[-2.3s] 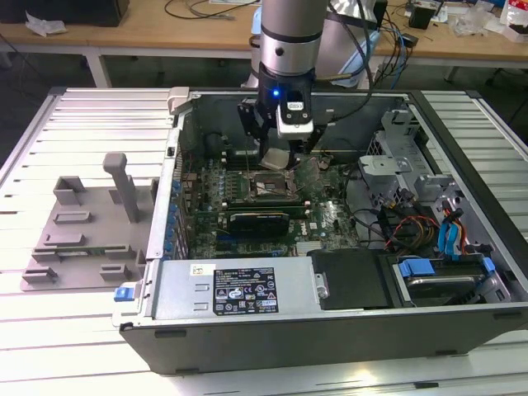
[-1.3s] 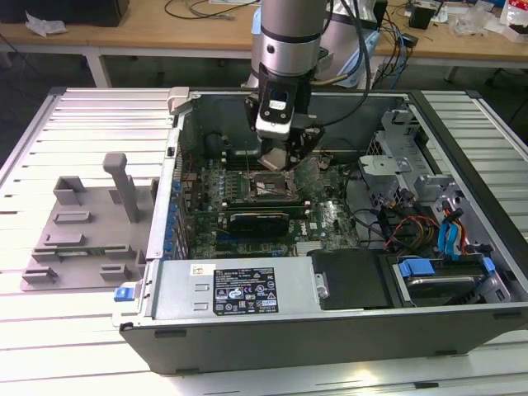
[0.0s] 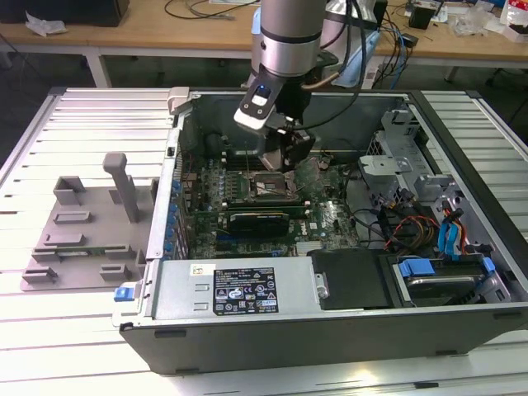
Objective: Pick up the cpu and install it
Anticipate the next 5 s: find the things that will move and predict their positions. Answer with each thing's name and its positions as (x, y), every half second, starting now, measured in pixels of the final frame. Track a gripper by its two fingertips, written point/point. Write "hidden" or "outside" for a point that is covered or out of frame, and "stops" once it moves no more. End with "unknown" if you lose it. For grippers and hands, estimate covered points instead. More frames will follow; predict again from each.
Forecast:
silver square CPU: (275, 160) (275, 161) (276, 161) (276, 161) (276, 161) (276, 163) (275, 166) (275, 169) (274, 170) stops
gripper: (285, 172)/(273, 155) (283, 173)/(275, 155) (282, 173)/(276, 155) (281, 174)/(277, 156) (281, 174)/(277, 156) (280, 176)/(276, 158) (280, 179)/(275, 161) (279, 182)/(275, 164) (278, 183)/(274, 165) stops

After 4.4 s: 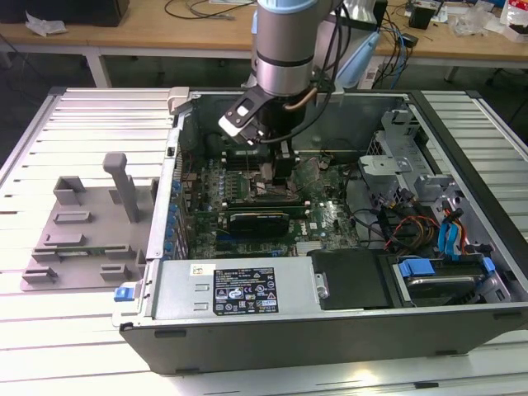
silver square CPU: (274, 171) (273, 173) (273, 175) (272, 177) (272, 179) stops
gripper: (278, 184)/(274, 166) (277, 185)/(274, 168) (276, 186)/(273, 169) (275, 189)/(272, 171) (274, 191)/(271, 174) stops

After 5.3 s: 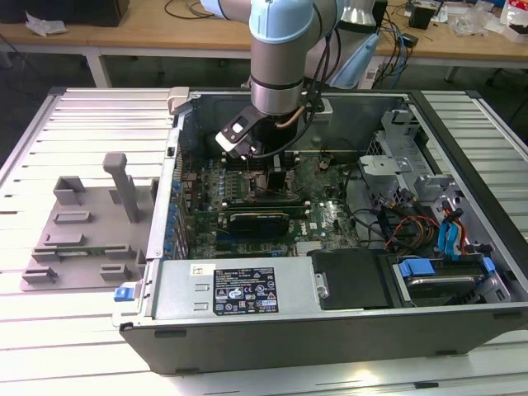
gripper: (272, 194)/(269, 177) (272, 195)/(269, 178) (272, 196)/(269, 176) (272, 196)/(269, 176) (273, 191)/(270, 171) (272, 186)/(271, 177) (271, 182)/(271, 182) stops

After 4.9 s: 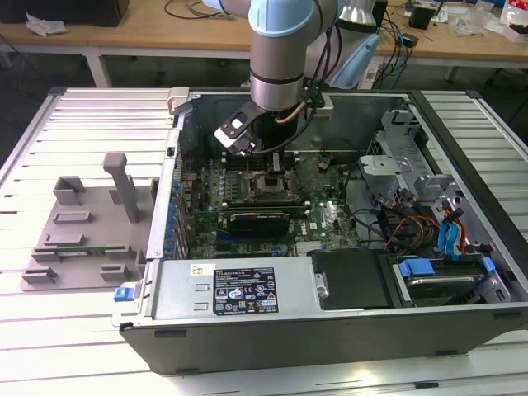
gripper: (271, 183)/(271, 183) (271, 179)/(271, 179) (271, 177)/(271, 177) (272, 173)/(272, 173) (272, 172)/(272, 172) (272, 172)/(272, 172) (272, 171)/(272, 171) (272, 171)/(272, 171) (273, 162)/(273, 161) (274, 156)/(273, 156) (274, 156)/(274, 156)

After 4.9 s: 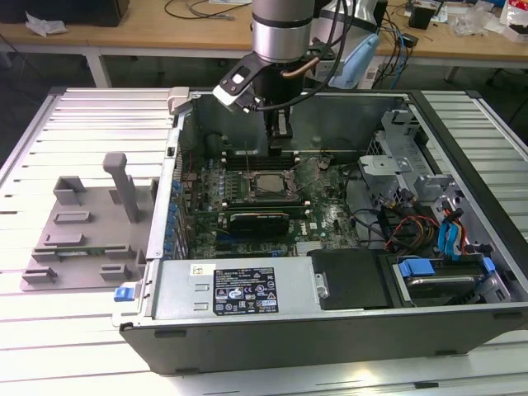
gripper: (274, 156)/(274, 156) (277, 156)/(277, 156) (280, 156)/(280, 156) (281, 156)/(280, 156) (283, 156)/(283, 156) (288, 156)/(288, 156) (293, 156)/(293, 156) (301, 156)/(301, 155) (311, 155)/(310, 155) (327, 155)/(326, 155) (327, 164)/(327, 164)

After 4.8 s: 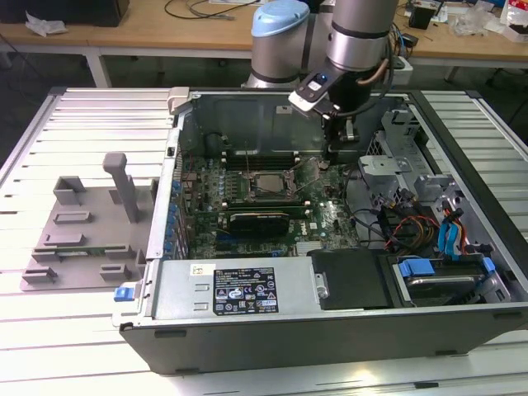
hinged metal CPU retention frame: (305, 174) (305, 174) (302, 174) (295, 173) (288, 173) (278, 179) (271, 183) stops
gripper: (328, 159)/(328, 159) (326, 167)/(326, 167) (325, 170)/(325, 170) (314, 170)/(313, 170) (295, 171)/(295, 170) (284, 171)/(284, 171) stops

